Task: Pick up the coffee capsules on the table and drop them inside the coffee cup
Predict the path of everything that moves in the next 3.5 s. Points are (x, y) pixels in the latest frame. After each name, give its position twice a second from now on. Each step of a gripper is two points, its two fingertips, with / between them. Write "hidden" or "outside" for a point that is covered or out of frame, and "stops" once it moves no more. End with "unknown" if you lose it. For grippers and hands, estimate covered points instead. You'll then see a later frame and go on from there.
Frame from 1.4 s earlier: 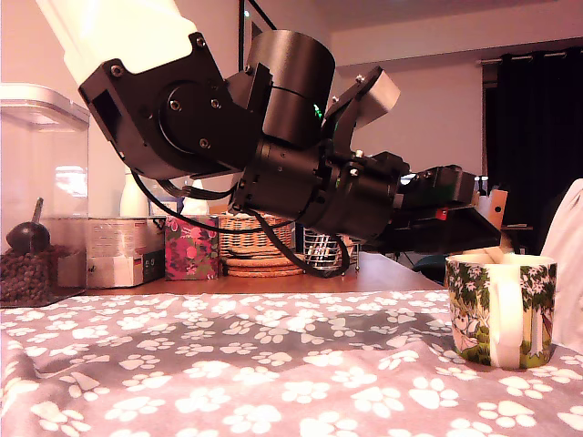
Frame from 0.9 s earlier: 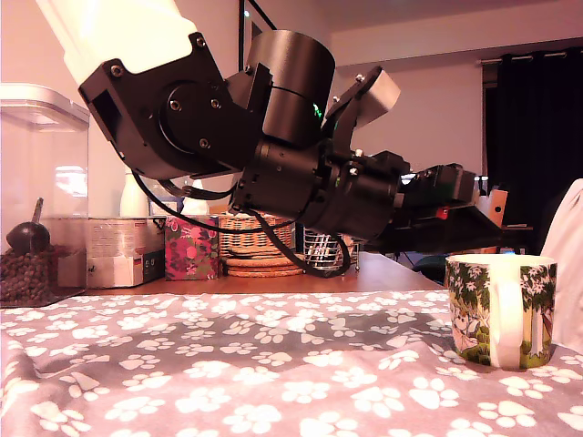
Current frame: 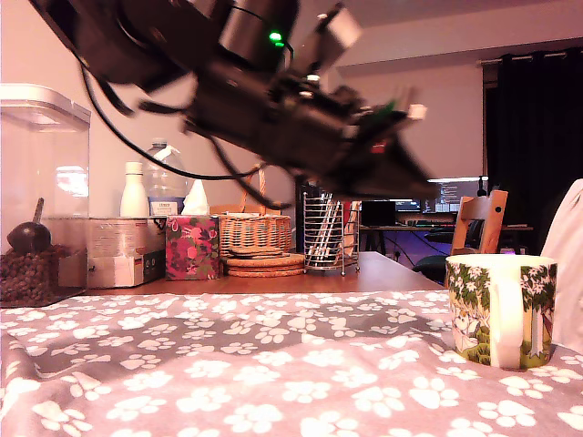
gripper: (415, 206)/(416, 206) (326, 193)/(326, 193) (222, 224)/(222, 224) (117, 239)/(118, 239) (29, 243)/(29, 243) outside outside outside

